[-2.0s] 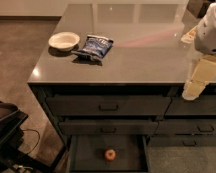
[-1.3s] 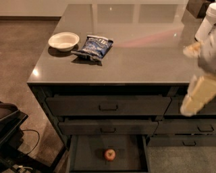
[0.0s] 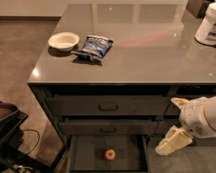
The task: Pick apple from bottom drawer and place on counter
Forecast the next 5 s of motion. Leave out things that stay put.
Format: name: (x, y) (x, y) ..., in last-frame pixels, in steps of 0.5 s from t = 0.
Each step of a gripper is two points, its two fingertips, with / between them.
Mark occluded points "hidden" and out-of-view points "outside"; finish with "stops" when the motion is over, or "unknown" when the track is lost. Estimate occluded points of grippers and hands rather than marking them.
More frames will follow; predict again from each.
white gripper with cream fingers: (172, 100)/(159, 152) (157, 116)/(141, 160) (144, 124)/(126, 162) (140, 128)/(123, 164) (137, 131)/(117, 165) (132, 133)/(112, 164) (133, 133)/(113, 163) (137, 132)/(120, 159) (139, 131)/(124, 158) (136, 135)/(119, 161) (133, 138)/(116, 162)

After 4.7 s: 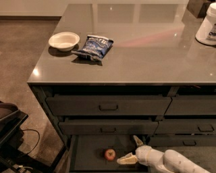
white gripper with cream fingers: (134, 136)/(118, 162) (132, 139)/(115, 162) (129, 141)/(113, 163) (126, 145)/(110, 164) (124, 146)/(107, 165) (121, 146)/(105, 164) (119, 144)/(103, 164) (116, 144)/(101, 164) (116, 145)/(100, 166) (114, 146)/(101, 164) (110, 148)/(102, 158)

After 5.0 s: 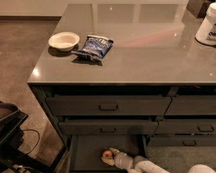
red apple: (107, 155) (108, 155) (109, 156) (110, 156) (114, 158) (120, 161) (126, 163) (126, 163) (127, 163) (126, 165) (127, 163)
white gripper with cream fingers: (110, 148)/(102, 158) (109, 149)/(102, 158) (110, 149)/(103, 159) (111, 149)/(105, 160) (115, 151)/(109, 162) (120, 153)/(115, 165) (125, 155)/(120, 168) (126, 154)/(121, 169) (127, 152)/(121, 170) (125, 153)/(120, 172) (126, 151)/(120, 171)

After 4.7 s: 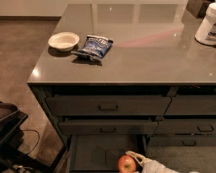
red apple: (127, 165) (127, 162) (128, 148) (128, 132) (127, 119) (126, 107) (126, 93) (126, 82) (125, 72) (124, 59) (120, 48)
white gripper with cream fingers: (126, 153)/(120, 172) (126, 150)/(120, 171) (126, 136)/(120, 158) (126, 119)/(120, 142) (124, 106)/(119, 131) (122, 93)/(118, 119) (121, 79)/(117, 107) (120, 67)/(117, 96) (120, 58)/(118, 84) (119, 46)/(118, 70) (114, 37)/(115, 60)

